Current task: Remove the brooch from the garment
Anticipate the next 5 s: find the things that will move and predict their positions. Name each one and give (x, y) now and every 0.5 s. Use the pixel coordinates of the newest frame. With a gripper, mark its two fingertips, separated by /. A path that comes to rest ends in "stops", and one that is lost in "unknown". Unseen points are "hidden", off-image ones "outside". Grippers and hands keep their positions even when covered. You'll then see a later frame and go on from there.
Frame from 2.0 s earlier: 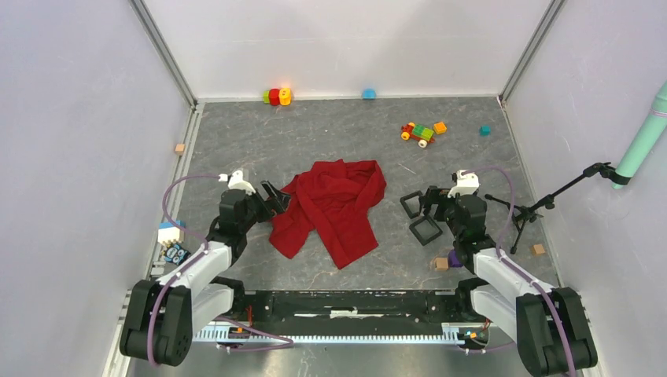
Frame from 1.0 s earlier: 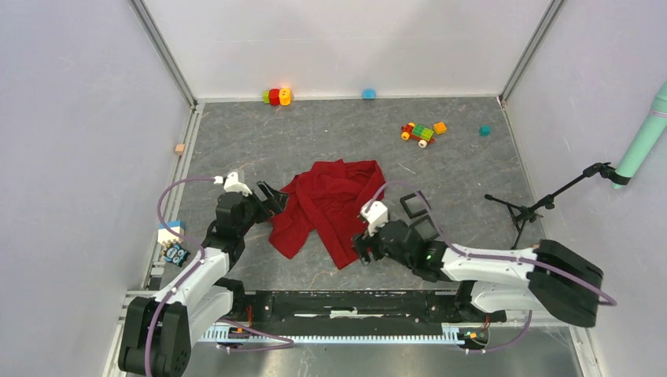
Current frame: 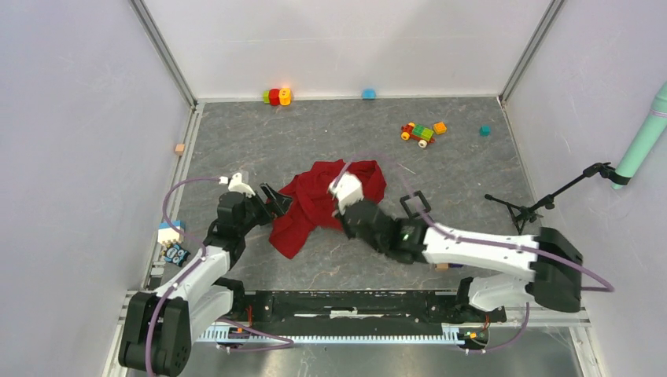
red garment: (324, 199) (331, 192) (335, 188) (334, 189) (289, 178) (283, 207) (299, 211) (300, 211) (302, 208) (308, 202) (313, 193)
orange-gold brooch: hidden hidden (354, 165) (352, 165) (326, 178) (321, 236) (321, 240) (321, 240) (329, 234) (345, 222) (347, 227)
round blue badge: hidden hidden hidden hidden (314, 188) (307, 235) (306, 237) (306, 237) (314, 232) (331, 222) (337, 217)
robot's left gripper: (272, 206)/(291, 198) (277, 210)/(295, 202) (260, 215)/(280, 203) (272, 204)/(272, 204) (193, 150)/(193, 150) (205, 137)/(205, 137) (233, 177)/(257, 159) (284, 234)/(308, 230) (277, 233)/(299, 227) (272, 232)/(289, 225) (286, 198)/(305, 191)
robot's right gripper: (341, 211)/(341, 211) (369, 77)/(369, 77) (372, 92)/(372, 92) (392, 109)/(392, 109) (408, 109)/(408, 109) (398, 215)/(398, 215) (386, 222)/(406, 216) (346, 220)/(355, 212) (349, 213)/(349, 213) (368, 205)/(368, 205) (380, 226)/(380, 226)

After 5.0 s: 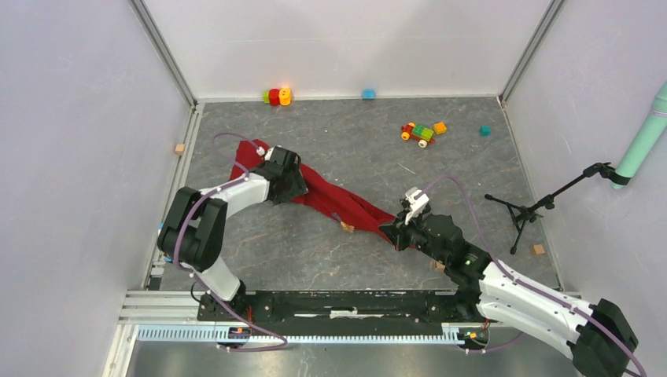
orange-gold brooch: (347, 227) (356, 231) (349, 231) (349, 231) (347, 234) (337, 231) (331, 229) (330, 236) (326, 249) stops
round blue badge: (337, 217) (345, 223) hidden hidden hidden (331, 224) (329, 218) (326, 224) (322, 239) stops
robot's left gripper: (284, 199)/(303, 192) (297, 229)/(317, 226) (329, 246)/(338, 241) (342, 241)/(346, 237) (347, 237)/(347, 237) (334, 233)/(334, 233) (327, 236)/(327, 236) (329, 237)/(329, 237) (334, 236)/(334, 236) (308, 255)/(317, 255) (312, 261)/(319, 258)
robot's right gripper: (379, 226)/(379, 226) (378, 232)/(378, 232) (359, 216)/(359, 216) (356, 216)/(356, 216) (360, 217)/(360, 217) (377, 230)/(377, 230) (359, 239)/(377, 226) (350, 233)/(361, 228) (339, 232)/(346, 228) (341, 234)/(354, 228) (341, 248)/(352, 243)

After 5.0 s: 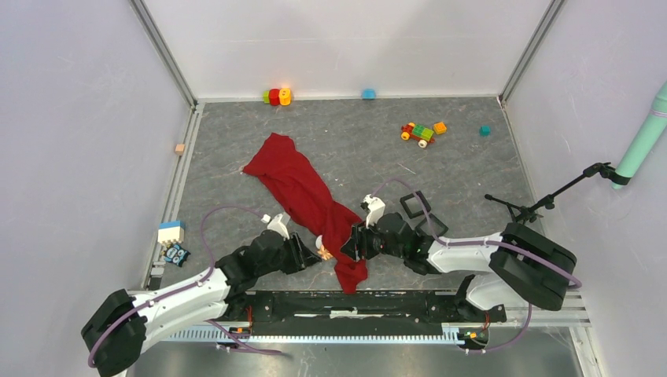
orange-gold brooch: (325, 252) (325, 252) (326, 253) (327, 249) (325, 242) (327, 237) (328, 239) (328, 238) (325, 239) (323, 240) (320, 244)
round blue badge: (320, 242) (319, 242) (319, 241) (322, 238) (321, 231) (322, 225) (322, 227) (321, 226) (319, 226) stops
robot's left gripper: (312, 260)/(320, 258) (313, 254)/(320, 251) (318, 251)/(322, 249) (322, 246)/(322, 246) (320, 239)/(320, 239) (323, 234)/(323, 234) (323, 236)/(323, 236) (323, 236)/(323, 236) (322, 237)/(322, 237) (317, 237)/(317, 237) (315, 240)/(315, 240)
robot's right gripper: (341, 249)/(352, 243) (344, 247)/(346, 246) (347, 246)/(347, 246) (346, 244)/(348, 243) (339, 245)/(350, 240) (331, 238)/(338, 235) (330, 234)/(333, 233) (330, 235)/(331, 235) (326, 239)/(329, 237) (331, 238)/(334, 235) (329, 234)/(329, 234)

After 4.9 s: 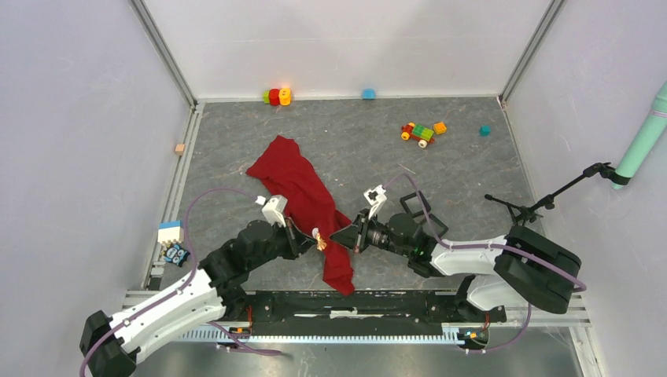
orange-gold brooch: (320, 243) (318, 254) (325, 243) (333, 234) stops
round blue badge: (316, 232) (330, 216) (339, 224) stops
robot's left gripper: (315, 240)/(315, 240) (312, 252)/(312, 252) (318, 241)/(318, 241) (327, 232)/(327, 232) stops
robot's right gripper: (330, 236)/(330, 236) (343, 207)/(343, 207) (348, 218)/(363, 209) (341, 238)/(346, 227) (336, 237)/(339, 228) (336, 233)/(338, 228) (335, 233)/(337, 229) (334, 236)/(337, 228) (335, 233)/(337, 229) (337, 231)/(338, 229) (338, 229)/(341, 225)

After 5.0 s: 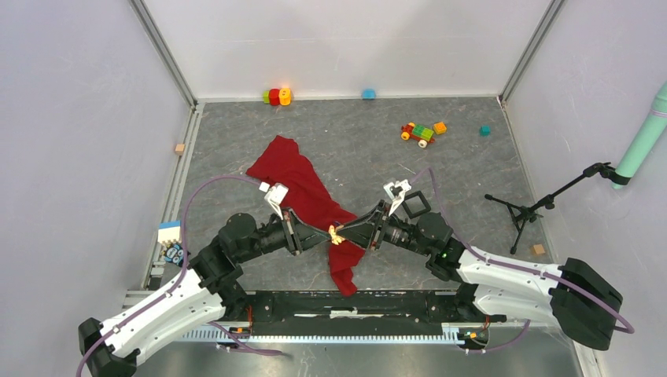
red garment: (311, 203) (311, 203) (311, 203) (298, 193) (291, 188) stops
orange-gold brooch: (337, 234) (329, 241) (349, 247) (339, 226) (343, 224) (346, 226) (347, 228) (348, 229) (350, 231) (359, 234) (360, 236)
black square tray: hidden hidden (430, 228) (430, 228) (430, 228) (425, 231) (420, 234) (419, 234) (409, 231) (384, 231) (380, 232)
robot's left gripper: (330, 234)/(330, 234) (323, 240)/(323, 240) (358, 255)/(358, 255) (324, 217)/(324, 217) (337, 223)/(337, 223) (340, 225)/(340, 225) (342, 228)/(342, 228) (342, 228)/(342, 228) (343, 229)/(343, 229) (353, 233)/(353, 233) (355, 234)/(355, 234)
robot's right gripper: (338, 229)/(340, 226) (345, 230)/(358, 220) (407, 195)/(435, 194) (426, 198)/(451, 202) (419, 215)/(441, 219) (405, 231)/(429, 229) (407, 236)/(432, 231) (407, 235)/(429, 229) (398, 230)/(416, 226) (374, 228)/(389, 227) (371, 231)/(386, 229)

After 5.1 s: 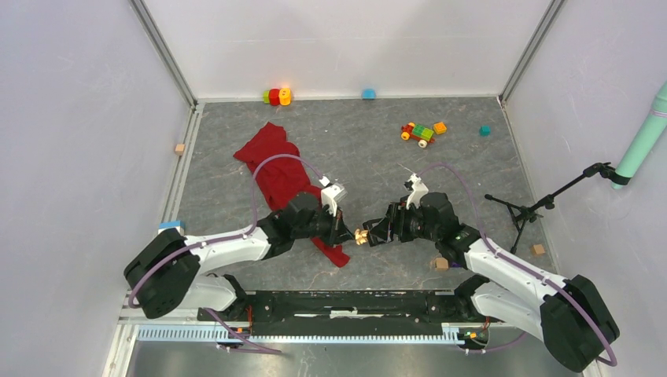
orange-gold brooch: (361, 236) (351, 234) (353, 227) (349, 224) (353, 230) hidden hidden hidden hidden hidden hidden
black square tray: (379, 232) (376, 234) (373, 239) (364, 246) stops
robot's left gripper: (354, 235)/(354, 235) (346, 234)/(346, 234) (348, 228)/(348, 228) (343, 225)/(343, 225) (347, 230)/(347, 230) (347, 233)/(347, 233) (345, 231)/(345, 231) (343, 228)/(343, 228) (346, 235)/(346, 235) (350, 236)/(350, 236) (354, 236)/(354, 236)
robot's right gripper: (371, 231)/(386, 229) (372, 231)/(386, 229) (369, 234)/(383, 234) (364, 239)/(375, 242) (363, 237)/(373, 240) (366, 228)/(375, 233) (368, 225)/(377, 230) (370, 232)/(380, 237) stops

